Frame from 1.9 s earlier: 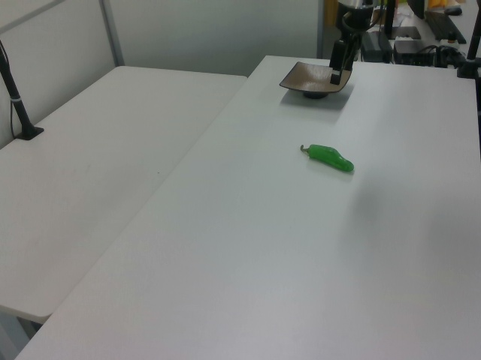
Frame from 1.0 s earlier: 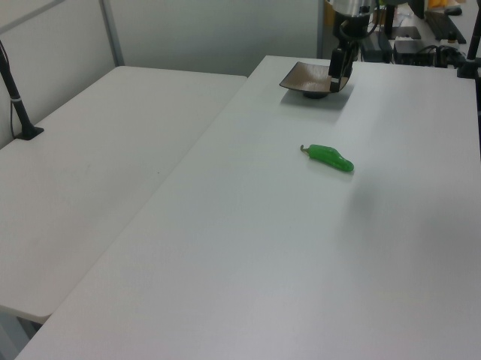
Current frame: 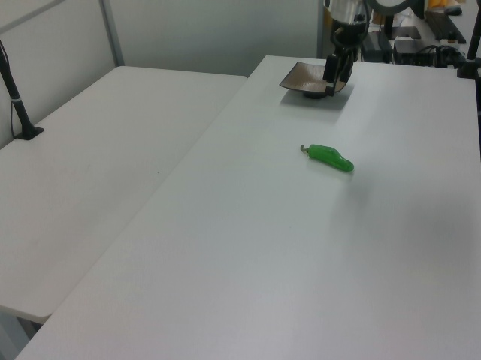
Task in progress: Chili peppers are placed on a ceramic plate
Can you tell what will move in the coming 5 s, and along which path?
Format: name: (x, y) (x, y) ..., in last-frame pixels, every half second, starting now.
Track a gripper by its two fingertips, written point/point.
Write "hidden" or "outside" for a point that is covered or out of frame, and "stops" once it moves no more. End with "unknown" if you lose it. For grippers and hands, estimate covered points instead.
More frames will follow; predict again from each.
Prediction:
green chili pepper: (329, 157) (329, 157) (329, 157) (329, 157) (329, 157) (329, 157) (330, 157) (328, 154) (316, 131) (318, 106) (321, 83)
gripper: (343, 83)/(330, 95) (338, 93)/(320, 104) (337, 111)/(318, 122) (338, 127)/(319, 139) (333, 141)/(314, 152) (332, 148)/(314, 158) (331, 157)/(323, 162) (329, 154)/(321, 159) (316, 132)/(308, 137) (313, 105)/(308, 112) (321, 84)/(319, 92)

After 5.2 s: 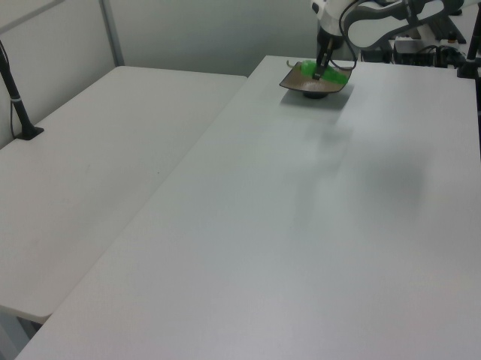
green chili pepper: (322, 73) (314, 58) (307, 51) (307, 59) (313, 78) stops
gripper: (319, 72)/(317, 80) (310, 53)/(307, 62) (305, 46)/(302, 54) (306, 45)/(300, 59) (308, 38)/(299, 60) (304, 34)/(294, 55) (307, 42)/(297, 61) (326, 52)/(316, 70) (336, 78)/(325, 92) (335, 78)/(323, 91) (342, 70)/(330, 82)

